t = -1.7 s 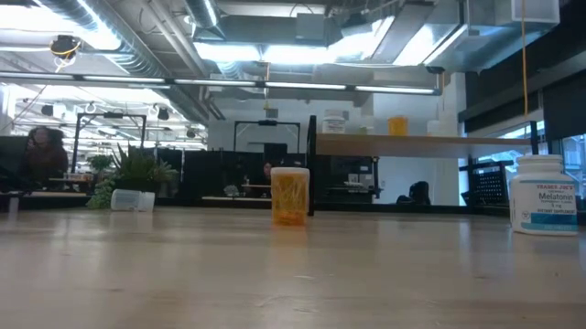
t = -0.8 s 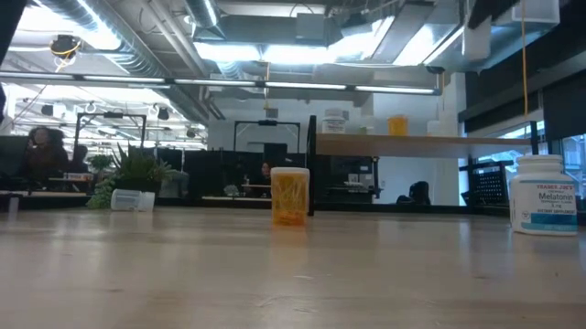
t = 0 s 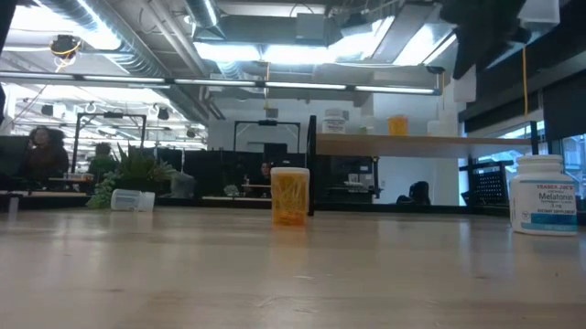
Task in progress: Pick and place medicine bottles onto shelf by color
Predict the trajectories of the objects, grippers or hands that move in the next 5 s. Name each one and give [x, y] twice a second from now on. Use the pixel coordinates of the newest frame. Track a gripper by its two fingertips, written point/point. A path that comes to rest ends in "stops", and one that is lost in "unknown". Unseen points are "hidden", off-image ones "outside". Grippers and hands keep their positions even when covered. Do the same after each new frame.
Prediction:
white medicine bottle: [465, 81] [457, 99] [456, 109] [456, 111] [455, 111] [455, 112] [457, 113] [456, 114] [454, 119] stops
robot's right gripper: [456, 71]/[466, 73] [446, 96]/[456, 97] [449, 100]/[460, 99] [448, 102]/[459, 101] [448, 103]/[459, 103] [448, 101]/[460, 101] [450, 104]/[461, 103] [448, 103]/[460, 103] [447, 111]/[459, 111] [446, 112]/[459, 111] [441, 105]/[457, 104]

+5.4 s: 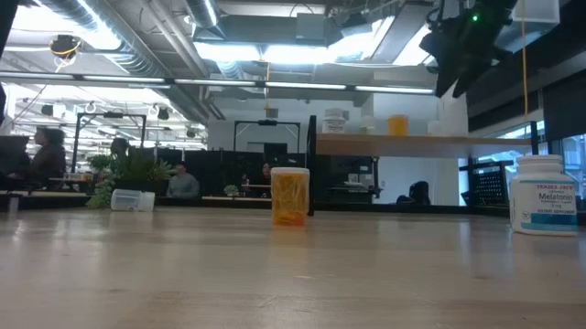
robot's right gripper: [437, 89]/[453, 89] [458, 76]/[462, 80] [462, 98]/[462, 98] [459, 103]/[459, 102] [458, 102]/[458, 102] [454, 95]/[454, 95] [458, 119]/[458, 118] [458, 121]/[458, 121] [455, 99]/[455, 99] [469, 61]/[469, 61] [487, 27]/[487, 27]

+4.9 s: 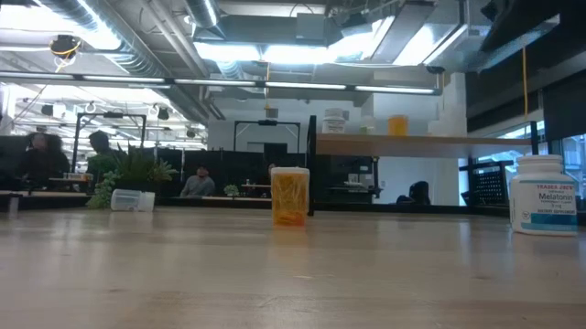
robot's left gripper: outside outside outside outside outside outside outside outside outside outside [127, 20]/[124, 6]
robot's right gripper: [486, 39]/[486, 39] outside outside outside outside outside outside outside [341, 37]/[318, 42] [318, 87]/[305, 87] [311, 86]/[300, 86]

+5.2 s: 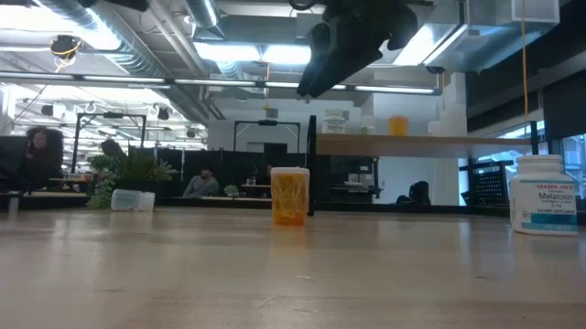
robot's left gripper: [148, 8]/outside [159, 22]/[151, 4] [150, 19]/outside stops
robot's right gripper: [311, 86]/[300, 86] [311, 86]/[300, 87] [310, 85]/[300, 87] [306, 82]/[297, 84] [309, 76]/[296, 82] [310, 74]/[290, 81] [297, 117]/[281, 116] [288, 155]/[275, 151] [290, 182]/[276, 175] [290, 185]/[277, 178] [286, 183]/[279, 179]

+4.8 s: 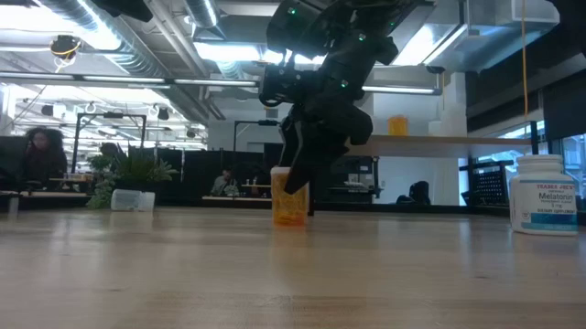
orange pill bottle with white cap: [290, 196] [290, 195] [291, 167] [292, 123] [334, 99] [376, 75] [411, 63] [406, 90] [403, 105] [405, 116] [406, 118]
robot's right gripper: [287, 183]/[278, 179] [286, 181]/[279, 180] [286, 171]/[279, 171] [287, 99]/[279, 108] [344, 40]/[337, 53] [395, 24]/[392, 35] [402, 51]/[404, 57] [396, 80]/[401, 84] [393, 96]/[399, 98] [394, 108]/[401, 108] [396, 108]/[403, 108]

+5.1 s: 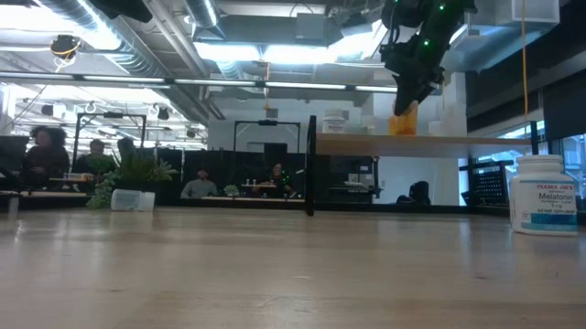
robot's left gripper: [150, 19]/outside [149, 19]/outside [149, 19]/outside [149, 19]/outside [150, 19]/outside [150, 19]/outside [150, 19]/outside [149, 19]/outside [149, 19]/outside [149, 19]/outside [159, 11]/outside
robot's right gripper: [396, 108]/[403, 108] [396, 109]/[404, 109] [396, 109]/[403, 109] [396, 110]/[403, 110] [393, 117]/[400, 116] [395, 119]/[403, 118] [388, 108]/[397, 108] [394, 77]/[400, 78] [417, 72]/[417, 73] [405, 106]/[405, 106] [406, 112]/[406, 111]

